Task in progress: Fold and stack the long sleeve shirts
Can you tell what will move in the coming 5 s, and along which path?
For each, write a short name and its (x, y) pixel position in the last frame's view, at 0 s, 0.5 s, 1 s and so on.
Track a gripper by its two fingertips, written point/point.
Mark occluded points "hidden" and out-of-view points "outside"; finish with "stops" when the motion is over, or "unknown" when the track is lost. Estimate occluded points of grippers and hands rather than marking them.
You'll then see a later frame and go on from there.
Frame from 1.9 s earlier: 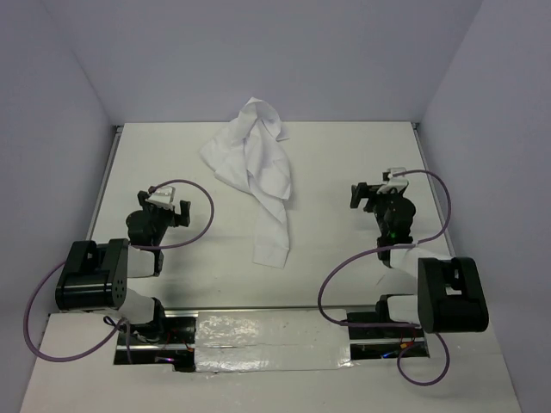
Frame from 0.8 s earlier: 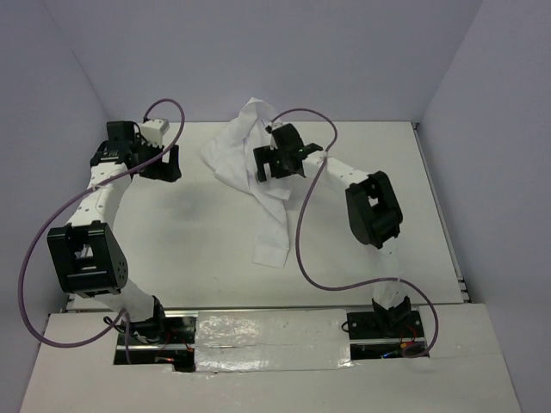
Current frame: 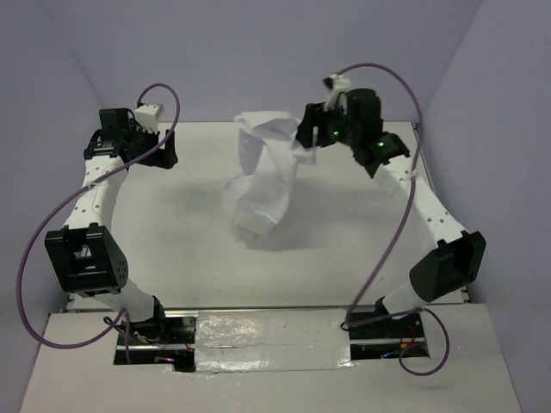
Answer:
white long sleeve shirt: (266, 170) (300, 182) (311, 185) (312, 177) (312, 139) (288, 135) (241, 158) (207, 175) (206, 186) (204, 184) (207, 181)
robot's left gripper: (152, 154)/(177, 159) (212, 177)/(227, 190) (255, 187)/(266, 208) (267, 195)/(267, 195) (226, 104)/(226, 104) (121, 16)/(121, 16) (85, 9)/(85, 9) (187, 109)/(208, 123) (127, 153)/(147, 176) (152, 257)/(161, 281) (154, 256)/(154, 256)
robot's right gripper: (292, 134)/(310, 130) (356, 174)/(361, 177) (353, 174)/(377, 179) (357, 187)/(358, 187) (393, 97)/(393, 97) (459, 58)/(459, 58) (352, 98)/(352, 98) (313, 177)/(313, 177) (308, 187)/(308, 187) (309, 181)/(309, 181) (320, 182)/(320, 182)

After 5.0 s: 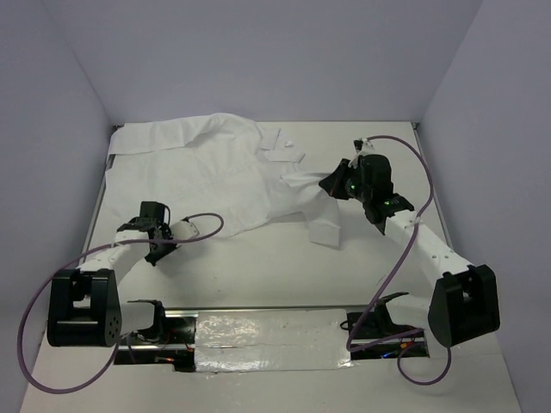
white long sleeve shirt: (207, 181) (245, 136) (288, 127) (266, 174) (258, 193) (259, 185) (288, 96) (278, 129) (265, 192) stops
robot's left gripper: (154, 256)/(154, 256) (151, 88)/(151, 88) (159, 65)/(159, 65) (155, 192)/(155, 192) (152, 244)/(152, 244) (166, 167)/(166, 167) (175, 22)/(175, 22) (182, 134)/(182, 134) (171, 220)/(171, 220) (171, 233)/(171, 233) (170, 216)/(170, 216)
robot's right gripper: (320, 182)/(320, 182) (360, 67)/(360, 67) (393, 63)/(393, 63) (364, 196)/(364, 196) (350, 238)/(350, 238) (331, 163)/(331, 163) outside (376, 129)/(376, 129) (363, 211)/(363, 211) (355, 213)/(355, 213) (349, 171)/(349, 171)

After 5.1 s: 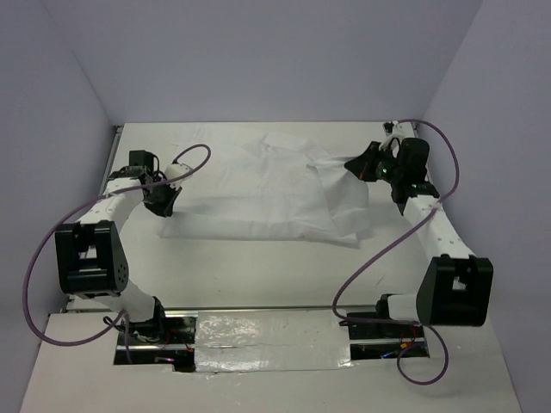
white long sleeve shirt: (263, 188) (262, 182) (259, 181) (253, 183) (253, 183) (250, 190) (245, 204) stops
robot's left gripper: (171, 214)/(171, 214) (173, 211)/(173, 211) (173, 207)/(173, 207) (144, 187)/(166, 192) (154, 221)/(175, 222) (164, 226)/(164, 226) (139, 242)/(151, 246) (144, 191)/(156, 196) (164, 200)/(175, 206) (167, 200)/(178, 205) (207, 196)/(214, 206)
robot's right gripper: (347, 164)/(347, 164) (345, 142)/(345, 142) (335, 132)/(341, 133) (350, 135)/(374, 144) (345, 207)/(364, 222) (350, 224)/(350, 224) (349, 236)/(369, 253) (353, 225)/(363, 230) (349, 225)/(357, 228) (347, 223)/(347, 223) (336, 212)/(349, 214)

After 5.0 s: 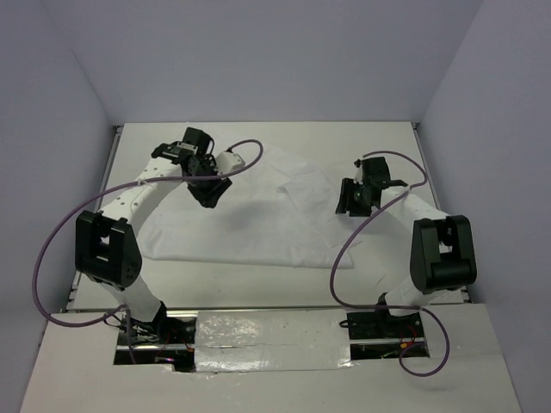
robot's left gripper: (207, 196)/(215, 206) (217, 195)/(224, 205) (237, 199)/(241, 210) (278, 206)/(273, 223) (298, 222)/(291, 237) (301, 227)/(301, 227) (294, 236)/(292, 241) (297, 233)/(292, 245) (287, 226)/(283, 240) (287, 241)/(280, 254) (303, 250)/(296, 263)
robot's right gripper: (336, 212)/(349, 214) (333, 210)/(338, 211) (332, 210)/(332, 210) (315, 219)/(315, 219) (309, 213)/(309, 213) (311, 219)/(311, 219) (319, 234)/(319, 234) (318, 237)/(318, 237) stops

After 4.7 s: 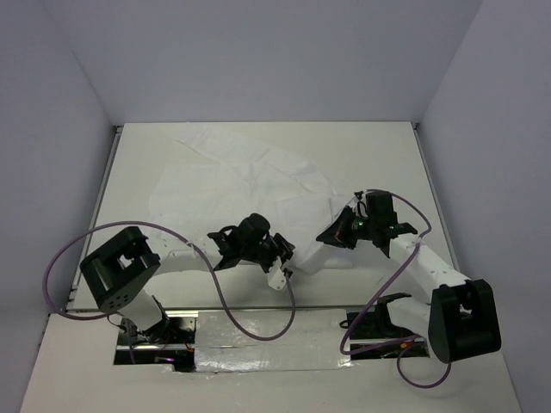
robot's left gripper: (295, 248)/(287, 261) (302, 251)/(300, 258) (304, 242)/(304, 242) (299, 260)/(299, 260) (299, 243)/(299, 243) (298, 230)/(298, 230) (291, 229)/(297, 231) (287, 226)/(295, 233) (277, 219)/(285, 238) (202, 186)/(221, 202) (129, 227)/(151, 234)
robot's right gripper: (317, 238)/(317, 238) (317, 240)/(317, 240) (329, 246)/(329, 246) (326, 270)/(327, 270) (315, 235)/(330, 237) (316, 241)/(316, 241) (312, 240)/(312, 240) (307, 237)/(309, 237) (306, 241)/(308, 241) (311, 230)/(331, 236) (331, 251)/(350, 262)

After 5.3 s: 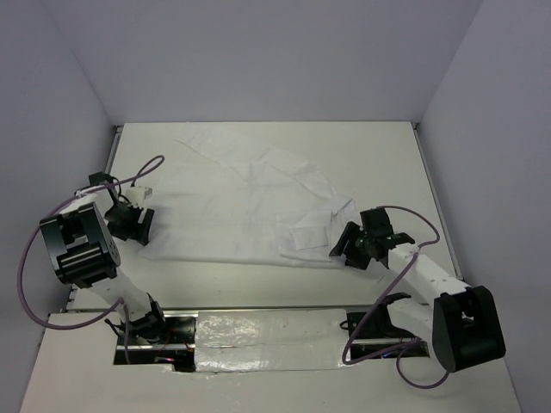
white long sleeve shirt: (244, 208) (247, 216) (250, 223) (250, 223) (250, 223) (250, 222) (251, 223) (254, 231) (257, 241) stops
robot's left gripper: (128, 239)/(148, 244) (143, 253)/(143, 253) (131, 259)/(142, 263) (146, 180)/(162, 182) (157, 174)/(177, 175) (183, 182)/(183, 182) (177, 179)/(177, 179) (172, 194)/(172, 194) (162, 222)/(162, 222) (155, 225)/(155, 225) (157, 236)/(157, 236)
robot's right gripper: (331, 255)/(344, 263) (342, 265)/(342, 265) (344, 240)/(367, 252) (298, 154)/(319, 157) (286, 160)/(305, 163) (286, 169)/(286, 169) (291, 161)/(291, 161) (300, 191)/(300, 191) (313, 211)/(313, 211) (314, 219)/(314, 219) (313, 233)/(313, 233)

